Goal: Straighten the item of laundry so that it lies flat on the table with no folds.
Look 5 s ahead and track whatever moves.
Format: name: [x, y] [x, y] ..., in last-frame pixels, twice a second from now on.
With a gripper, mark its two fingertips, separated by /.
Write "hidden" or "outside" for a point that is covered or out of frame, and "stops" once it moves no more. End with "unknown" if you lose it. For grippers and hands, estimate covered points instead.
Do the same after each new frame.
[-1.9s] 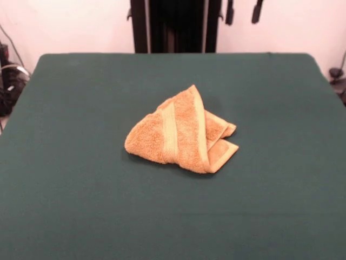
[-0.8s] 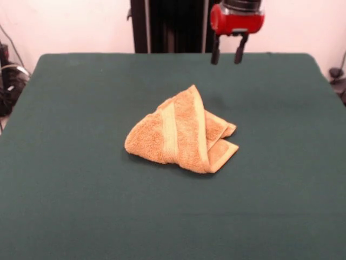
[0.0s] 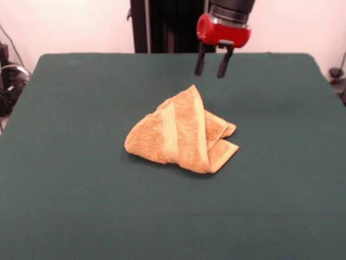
gripper: [218, 77]/[202, 75] [207, 87]/[190, 85] [199, 95]/[182, 93] [189, 98]/[173, 97] [189, 103]/[172, 102] [197, 107]/[179, 108] [203, 107]/[185, 109] [209, 104]/[192, 107] [212, 103]/[195, 106] [225, 100]/[210, 104] [225, 97]/[211, 101]

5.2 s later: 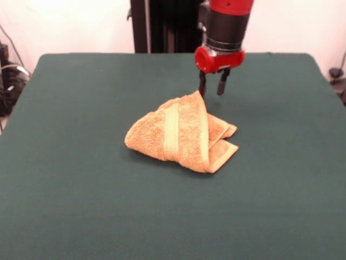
gripper: [223, 96]/[209, 100] [211, 90]/[198, 93] [202, 92]/[188, 93] [207, 93]/[194, 95] [212, 94]/[200, 96] [206, 99]/[194, 100] [201, 104]/[189, 106] [194, 109]/[194, 109] [194, 109]/[194, 109] [193, 109]/[193, 109] [187, 99]/[187, 99]

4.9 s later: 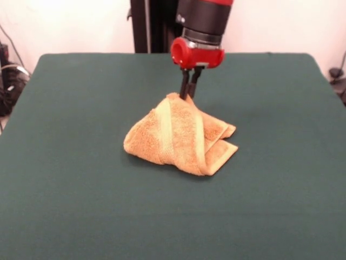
orange towel: [180, 136] [180, 136] [178, 133] [170, 120] [166, 118] [159, 113] [136, 112] [136, 112] [132, 117] [127, 129] [120, 135]
gripper: [187, 99]/[187, 99] [191, 94]/[191, 94] [188, 82]/[188, 82] [159, 53]/[159, 53] [149, 47]/[149, 47] [117, 41]/[117, 41] [69, 25]/[69, 25] [72, 22]/[72, 22] [68, 36]/[68, 36] [52, 74]/[52, 74] [43, 107]/[43, 107]

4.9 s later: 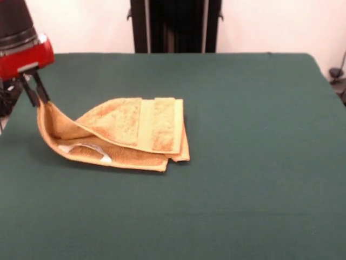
orange towel: [121, 135] [118, 138] [116, 138] [116, 138] [115, 138] stops
gripper: [45, 100]/[45, 100] [38, 135]/[38, 135] [35, 144]/[35, 144] [41, 142]/[21, 153] [40, 142]/[20, 153] [35, 123]/[12, 131] [49, 98]/[26, 105] [88, 102]/[69, 110] [109, 105]/[92, 114] [123, 114]/[107, 122] [139, 128]/[123, 135]

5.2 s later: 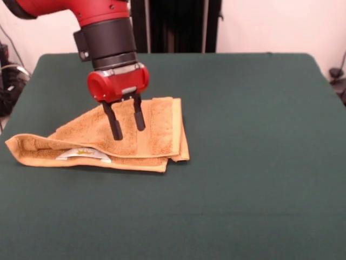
gripper: [141, 130]/[124, 137] [150, 130]/[134, 137] [170, 129]/[155, 138] [169, 128]/[154, 137] [175, 127]/[159, 136] [186, 128]/[171, 137] [184, 128]/[169, 136] [173, 126]/[156, 134] [182, 130]/[167, 138] [200, 131]/[186, 139] [201, 131]/[187, 139]

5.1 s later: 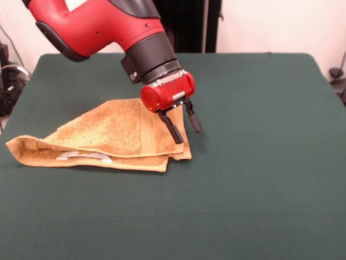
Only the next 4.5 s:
gripper: [200, 131]/[186, 139] [195, 132]/[181, 141] [177, 141]/[162, 149] [159, 150]/[143, 157] [157, 158]/[142, 165] [157, 158]/[142, 165] [157, 158]/[143, 165] [152, 161]/[151, 162] [150, 162]/[150, 162] [137, 162]/[137, 162]

